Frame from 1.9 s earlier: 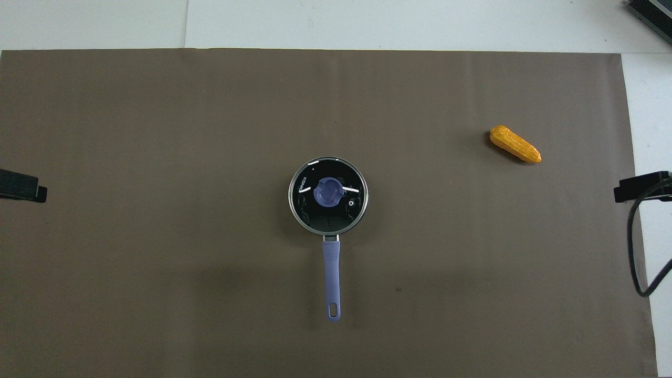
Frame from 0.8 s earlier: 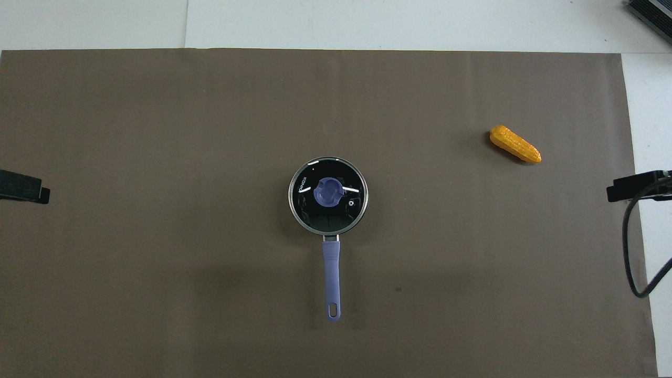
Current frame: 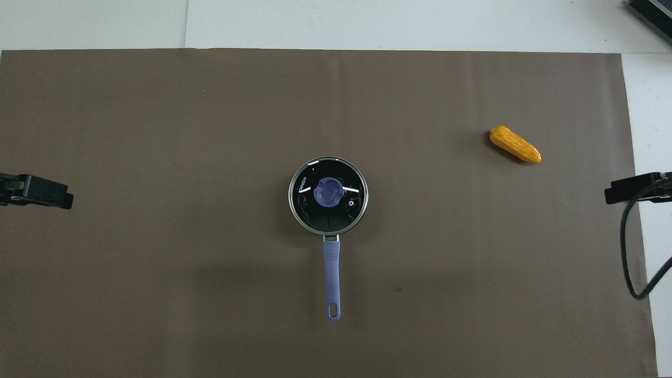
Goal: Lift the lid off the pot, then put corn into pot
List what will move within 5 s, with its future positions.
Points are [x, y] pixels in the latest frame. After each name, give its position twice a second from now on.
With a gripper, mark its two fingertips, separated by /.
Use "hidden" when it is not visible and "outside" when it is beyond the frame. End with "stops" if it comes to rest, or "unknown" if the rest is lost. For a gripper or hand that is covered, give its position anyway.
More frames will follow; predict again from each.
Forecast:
robot's left gripper: [64, 201]/[4, 198] [95, 199]/[37, 193] [136, 192]/[80, 188] [184, 185]/[130, 184] [237, 183]/[186, 185] [283, 192]/[235, 194] [321, 194]/[277, 202] [340, 192]/[296, 201] [344, 188]/[302, 197] [344, 191]/[304, 199] [347, 194]/[307, 201]
robot's right gripper: outside/[611, 196] [665, 193]/[606, 200] [623, 182]/[573, 193] [563, 158]/[522, 170] [536, 141]/[504, 161] [535, 125]/[509, 152] [520, 127]/[496, 153] [523, 128]/[498, 153] [518, 131]/[499, 151] [512, 137]/[502, 147] [511, 137]/[499, 145]

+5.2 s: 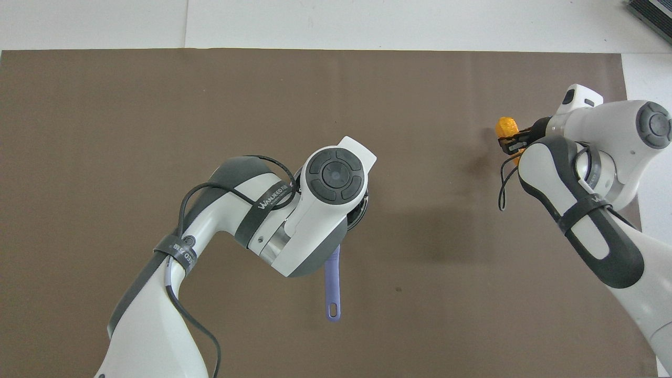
glass lid with blue knob: [329, 195] [329, 195] [329, 195] [329, 195] [332, 193] [333, 188] [323, 185] [264, 166] [196, 172] [154, 182] [116, 196]
yellow corn cob: [514, 143] [517, 140] [519, 139] [519, 139] [519, 139] [519, 139] [515, 137] [489, 147] [414, 164] [366, 177] [338, 187]
robot's left gripper: [347, 194]/[307, 200] [345, 192]/[304, 198] [344, 189]/[304, 194] [343, 188]/[308, 192] [342, 188]/[314, 191] [341, 186]/[315, 188] [330, 182]/[302, 182] [270, 158]/[240, 154] [201, 166]/[172, 160] [155, 178]/[127, 171] [118, 192]/[90, 184]
robot's right gripper: [515, 135]/[502, 141] [519, 132]/[504, 135] [521, 131]/[506, 133] [521, 131]/[506, 134] [522, 131]/[507, 134] [522, 131]/[506, 134] [517, 129]/[500, 131] [496, 139]/[478, 138] [417, 158]/[399, 155] [374, 169]/[356, 166] [348, 175]/[331, 173]

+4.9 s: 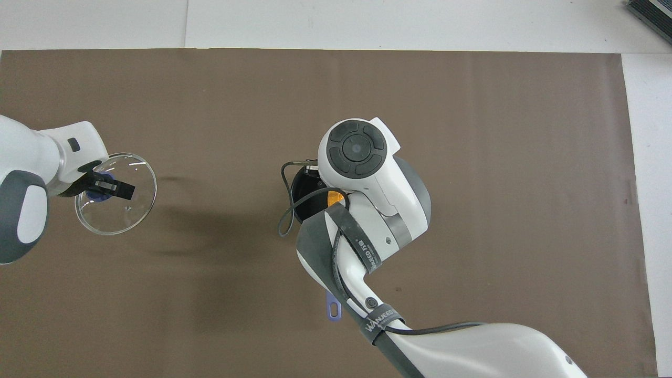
glass lid with blue knob: [117, 194] [117, 207] [121, 214] stops
yellow corn cob: [338, 187] [336, 191] [334, 197] [333, 201] stops
robot's left gripper: [119, 189]/[91, 182] [123, 203]/[97, 195] [125, 212]/[100, 205] [128, 215]/[104, 207] [133, 218]/[97, 206] [128, 204]/[89, 194] [122, 183]/[78, 182] [102, 179]/[54, 180] [71, 179]/[14, 180] [53, 181]/outside [59, 183]/outside
robot's right gripper: [348, 176]/[331, 173] [344, 178]/[327, 177] [340, 184]/[323, 182] [339, 185]/[323, 184] [338, 188]/[323, 186] [341, 189]/[322, 187] [344, 188]/[322, 185] [346, 187]/[312, 180] [396, 167]/[353, 157] [451, 145]/[404, 134] [538, 157]/[483, 149]

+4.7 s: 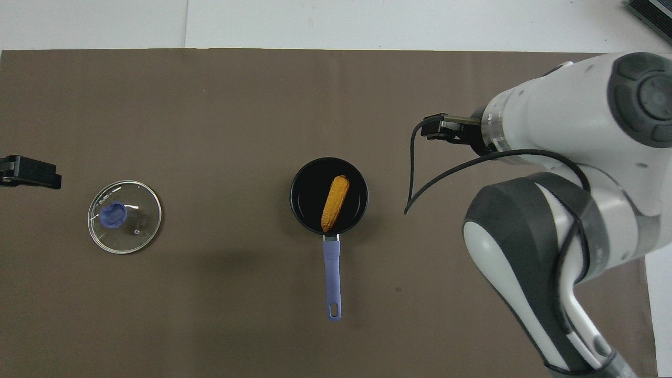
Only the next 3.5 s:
robot's right gripper: [485, 144]/[435, 134] [580, 167]/[523, 162] [654, 177]/[595, 173] [656, 178]/[597, 174] [665, 186]/[604, 184] [670, 187]/[608, 188] [670, 192]/[608, 194] [669, 196]/[607, 197]

